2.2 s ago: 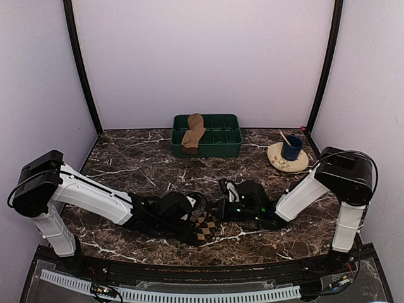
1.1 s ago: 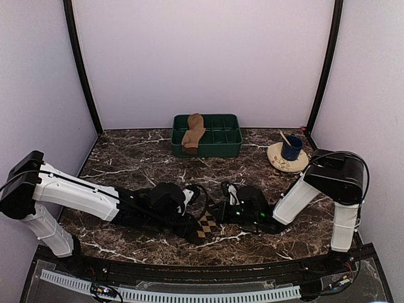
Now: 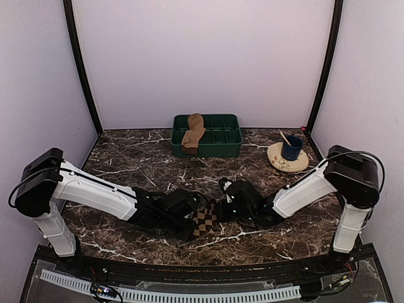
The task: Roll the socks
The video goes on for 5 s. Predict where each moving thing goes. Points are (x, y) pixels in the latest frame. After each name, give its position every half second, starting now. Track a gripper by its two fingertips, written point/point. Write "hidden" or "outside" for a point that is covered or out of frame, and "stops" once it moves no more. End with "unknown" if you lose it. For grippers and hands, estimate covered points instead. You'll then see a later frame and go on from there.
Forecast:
brown argyle sock: (203, 222) (202, 219) (199, 217) (195, 215) (193, 214) (193, 214) (193, 214) (193, 214) (195, 213) stops
robot's left gripper: (190, 230)/(192, 231) (183, 220)/(184, 221) (184, 213)/(186, 214) (180, 205)/(181, 206) (184, 200)/(185, 201) (182, 181)/(188, 183) (168, 210)/(178, 214) (165, 220)/(172, 222) (170, 213)/(177, 215) (172, 205)/(179, 206) (170, 204)/(180, 206)
robot's right gripper: (215, 208)/(215, 208) (216, 213)/(216, 213) (213, 220)/(213, 220) (211, 226)/(211, 226) (209, 228)/(209, 228) (215, 212)/(220, 210) (216, 208)/(224, 205) (215, 211)/(223, 208) (214, 214)/(222, 211) (207, 223)/(215, 221) (210, 223)/(220, 220)

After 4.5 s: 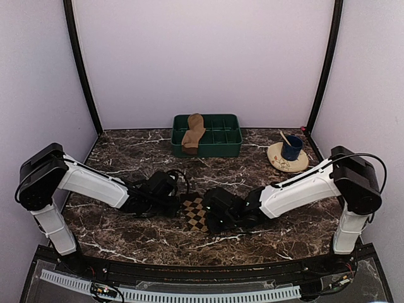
robot's left gripper: (172, 205)/(180, 206) (169, 205)/(179, 207) (163, 206)/(173, 209) (176, 209)/(185, 214) (183, 211)/(192, 216) (186, 213)/(194, 218) (187, 214)/(195, 219) (188, 213)/(196, 217) (188, 214)/(196, 218) stops
robot's right gripper: (206, 224)/(214, 221) (211, 222)/(221, 219) (211, 214)/(225, 208) (211, 222)/(214, 219) (201, 224)/(202, 223) (207, 223)/(208, 222) (207, 217)/(208, 217) (201, 224)/(202, 224) (206, 224)/(207, 224) (205, 224)/(208, 223) (207, 218)/(215, 214)

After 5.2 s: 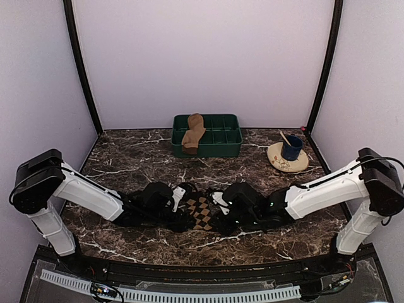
brown argyle sock: (199, 212) (199, 212) (199, 212) (199, 212) (199, 212) (198, 211) hidden hidden (191, 229) stops
robot's left gripper: (186, 216)/(196, 222) (173, 209)/(185, 216) (165, 209)/(176, 215) (163, 207)/(174, 213) (162, 206)/(173, 212) (162, 206)/(173, 212) (160, 207)/(172, 213) (159, 209)/(170, 215) (158, 212)/(168, 218) (162, 217)/(170, 224) (168, 220)/(176, 228)
robot's right gripper: (209, 223)/(217, 216) (214, 228)/(220, 216) (219, 239)/(220, 225) (218, 236)/(217, 222) (216, 234)/(214, 222) (214, 230)/(213, 229) (211, 232)/(211, 232) (203, 245)/(203, 245) (193, 246)/(193, 246) (192, 244)/(192, 244) (194, 242)/(194, 242)

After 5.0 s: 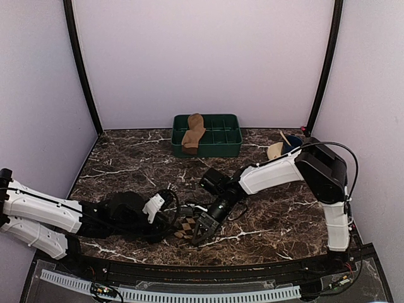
brown argyle sock: (190, 229) (191, 228) (192, 227) (193, 226) hidden hidden (195, 224) stops
robot's left gripper: (169, 221)/(176, 229) (179, 227)/(186, 237) (182, 230)/(187, 240) (190, 231)/(194, 242) (190, 233)/(193, 240) (190, 237)/(191, 237) (192, 238)/(192, 238) (192, 237)/(192, 237) (194, 234)/(194, 234) (194, 236)/(194, 236) (192, 237)/(192, 237)
robot's right gripper: (194, 242)/(194, 242) (195, 240)/(195, 240) (194, 238)/(194, 238) (195, 239)/(195, 239) (196, 239)/(196, 239) (197, 239)/(197, 239) (198, 237)/(198, 237) (200, 236)/(201, 236) (201, 230)/(203, 230) (203, 226)/(206, 227) (210, 221)/(213, 221)

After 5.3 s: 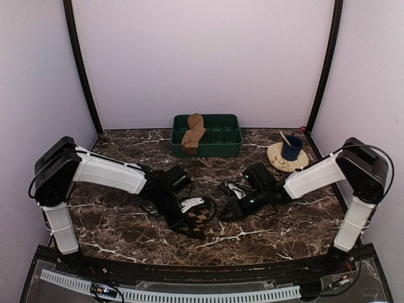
robot's left gripper: (192, 235)/(192, 235) (189, 236)/(189, 236) (188, 237)/(188, 237) (188, 238)/(188, 238) (187, 239)/(187, 239) (187, 239)/(187, 239) (187, 238)/(187, 238) (185, 233)/(188, 234) (179, 224)/(184, 226) (173, 213)/(179, 215) (170, 205)/(176, 208)
robot's right gripper: (219, 219)/(221, 218) (219, 221)/(221, 219) (203, 246)/(206, 239) (193, 251)/(196, 239) (194, 246)/(196, 234) (193, 245)/(194, 238) (193, 242)/(193, 240) (193, 240)/(193, 240) (193, 240)/(193, 240) (193, 239)/(193, 239) (197, 237)/(197, 237)

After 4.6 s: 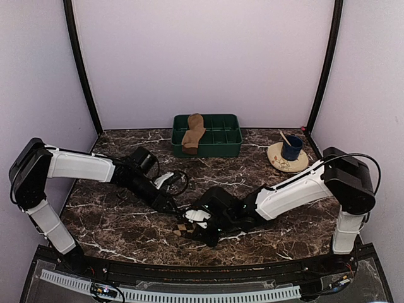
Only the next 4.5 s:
robot's left gripper: (172, 210)/(178, 212) (172, 206)/(177, 210) (183, 215)/(188, 221) (188, 230)/(191, 237) (192, 235)/(195, 244) (193, 235)/(195, 242) (197, 237)/(198, 244) (196, 246)/(196, 248) (193, 242)/(194, 246) (194, 240)/(195, 245)
robot's right gripper: (194, 238)/(194, 238) (198, 237)/(198, 237) (202, 239)/(202, 239) (203, 239)/(203, 239) stops

